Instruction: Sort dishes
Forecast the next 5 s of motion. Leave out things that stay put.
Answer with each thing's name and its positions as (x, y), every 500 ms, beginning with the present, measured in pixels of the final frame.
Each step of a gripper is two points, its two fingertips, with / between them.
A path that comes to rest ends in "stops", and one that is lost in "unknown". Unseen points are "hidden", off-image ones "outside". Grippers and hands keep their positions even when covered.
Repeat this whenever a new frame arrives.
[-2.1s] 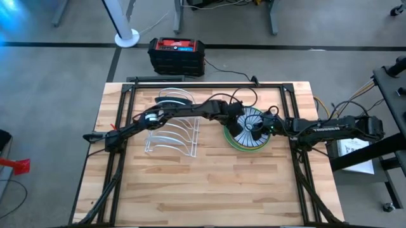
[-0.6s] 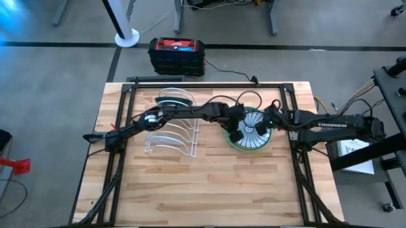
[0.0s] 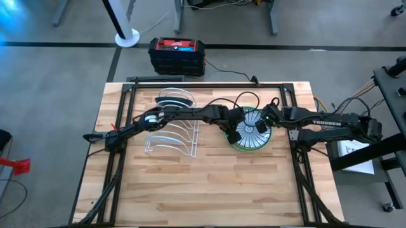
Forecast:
robot's left gripper: (232, 130)/(232, 130) (231, 130)/(231, 130) (231, 130)/(231, 130) (232, 131)/(232, 131) (234, 132)/(234, 132) (237, 132)/(237, 132) (237, 132)/(237, 132) (239, 130)/(239, 130) (241, 129)/(241, 129) (241, 129)/(241, 129) (244, 126)/(244, 126)
robot's right gripper: (266, 119)/(267, 119) (263, 121)/(268, 119) (259, 126)/(265, 123) (259, 125)/(264, 123) (259, 122)/(263, 120) (258, 124)/(262, 123) (257, 121)/(259, 121) (259, 118)/(259, 118) (259, 119)/(260, 118) stops

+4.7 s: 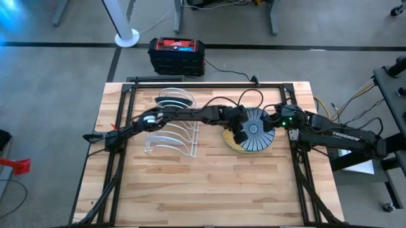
blue and white striped plate: (253, 129) (254, 128) (255, 127) (255, 125) (254, 123) (254, 124) (250, 127) (245, 131) (243, 133) stops
robot's left gripper: (242, 128)/(242, 128) (245, 125)/(245, 125) (247, 118)/(247, 118) (252, 117)/(252, 117) (239, 112)/(239, 112) (219, 108)/(219, 108) (215, 122)/(215, 122) (216, 131)/(216, 131) (212, 128)/(217, 136) (217, 131)/(224, 145) (223, 133)/(228, 143)
robot's right gripper: (261, 118)/(262, 118) (262, 118)/(262, 118) (264, 114)/(264, 114) (267, 110)/(267, 110) (266, 109)/(266, 109) (264, 111)/(264, 111) (260, 114)/(260, 114) (255, 119)/(255, 119) (253, 121)/(253, 121) stops

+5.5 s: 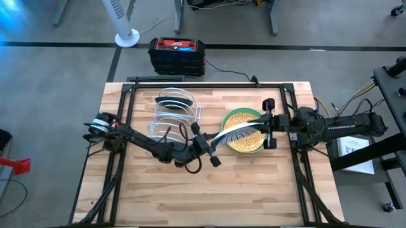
blue and white striped plate: (239, 133) (237, 133) (237, 132) (240, 130) (238, 130) (234, 131) (231, 133) (230, 133) (234, 137) (236, 136) (235, 133)
robot's right gripper: (248, 124)/(248, 124) (247, 127)/(247, 123) (248, 125)/(248, 117) (251, 121)/(252, 111) (258, 123)/(260, 114) (261, 128)/(264, 121) (257, 132)/(257, 132) (252, 134)/(251, 137) (246, 131)/(246, 135) (242, 133)/(242, 135) (242, 132)/(241, 133)

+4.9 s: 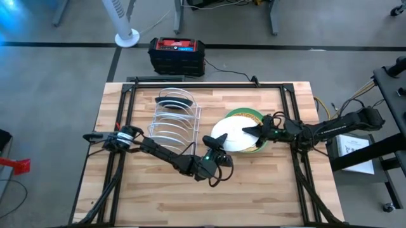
blue and white striped plate: (235, 134) (236, 131) (237, 128) (237, 125) (237, 122) (237, 118) (239, 111) (239, 107) (237, 101) (226, 104) (213, 107)
robot's left gripper: (228, 137)/(228, 138) (229, 138)/(230, 142) (228, 136)/(231, 143) (226, 133)/(230, 141) (223, 132)/(226, 139) (223, 132)/(226, 138) (222, 132)/(225, 139) (218, 133)/(222, 140) (210, 128)/(216, 136) (184, 110)/(195, 120) (158, 96)/(173, 106)
robot's right gripper: (242, 131)/(241, 133) (242, 131)/(242, 132) (244, 129)/(244, 129) (245, 128)/(245, 128) (245, 127)/(245, 126) (245, 125)/(245, 124) (245, 120)/(245, 119) (247, 114)/(247, 113) (244, 111)/(244, 110) (234, 115)/(234, 113) (218, 116)/(218, 115)

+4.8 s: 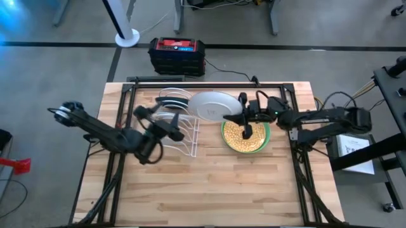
blue and white striped plate: (216, 106) (208, 109) (201, 112) (194, 115) (189, 119) (184, 123) (181, 124) (179, 125) (176, 125) stops
robot's left gripper: (165, 100)/(179, 110) (155, 94)/(170, 103) stops
robot's right gripper: (224, 116)/(224, 114) (209, 117)/(209, 116) (205, 119)/(205, 118) (204, 122)/(204, 120) (200, 126)/(200, 125) (195, 130)/(195, 129) (189, 132)/(189, 131) (187, 133)/(187, 131) stops

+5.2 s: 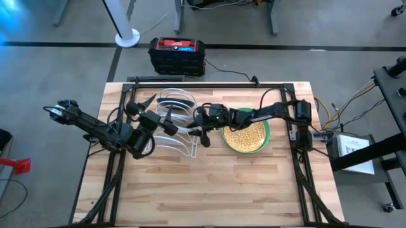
robot's left gripper: (157, 95)/(172, 104) (157, 95)/(172, 104) (157, 95)/(172, 104) (169, 97)/(183, 109) (201, 107)/(213, 119) (223, 112)/(229, 121) (232, 123)/(233, 125) (238, 129)/(238, 129) (238, 134)/(238, 134) (235, 135)/(235, 135) (233, 139)/(233, 139)
robot's right gripper: (187, 134)/(186, 129) (188, 135)/(188, 127) (193, 134)/(192, 124) (210, 136)/(209, 125) (233, 132)/(235, 121) (246, 131)/(249, 123) (251, 127)/(255, 122) (257, 126)/(262, 122) (256, 129)/(264, 124) (255, 131)/(262, 126) (252, 133)/(260, 128)

